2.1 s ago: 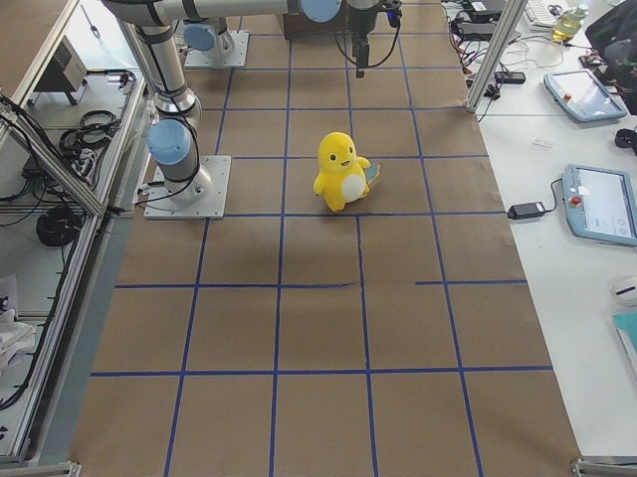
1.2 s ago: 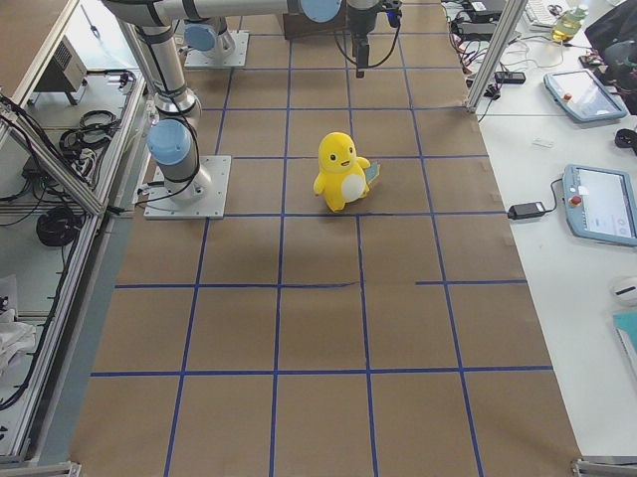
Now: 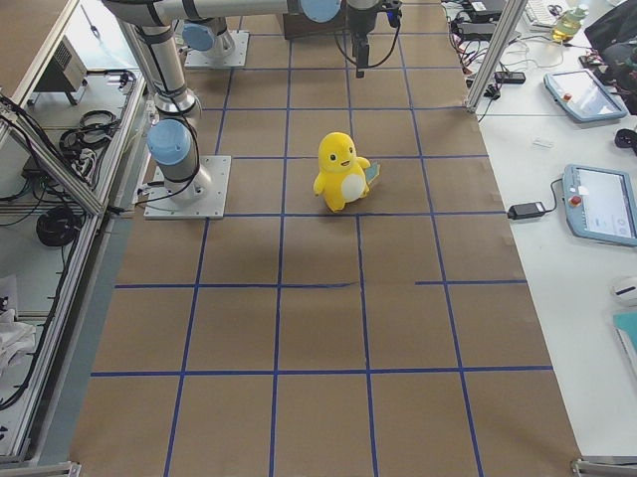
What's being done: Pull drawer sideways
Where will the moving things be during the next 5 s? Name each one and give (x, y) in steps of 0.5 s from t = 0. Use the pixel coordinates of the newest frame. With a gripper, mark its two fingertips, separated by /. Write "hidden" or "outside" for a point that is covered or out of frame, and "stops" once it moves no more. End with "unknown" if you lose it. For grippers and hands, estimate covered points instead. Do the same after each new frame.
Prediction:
robot's left gripper: outside/(336, 18) outside/(330, 11) outside/(331, 10) outside/(330, 10) outside/(329, 8) outside/(330, 8) stops

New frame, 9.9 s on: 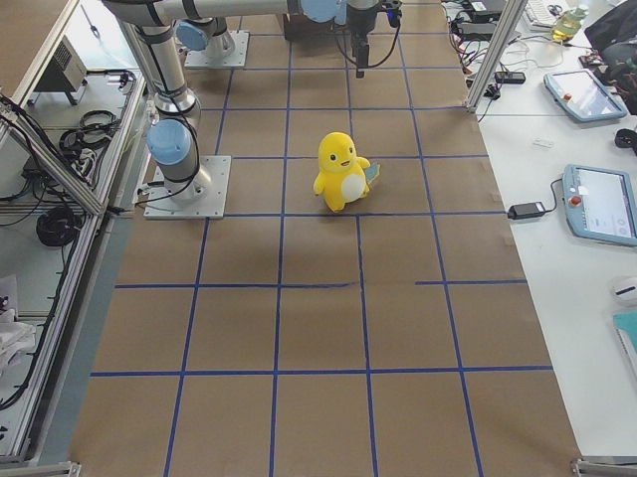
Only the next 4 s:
robot's left gripper: (337, 7)/(335, 13) (337, 7)/(335, 14) (338, 3)/(333, 22) (339, 8)/(335, 29) outside/(331, 15) outside outside stops

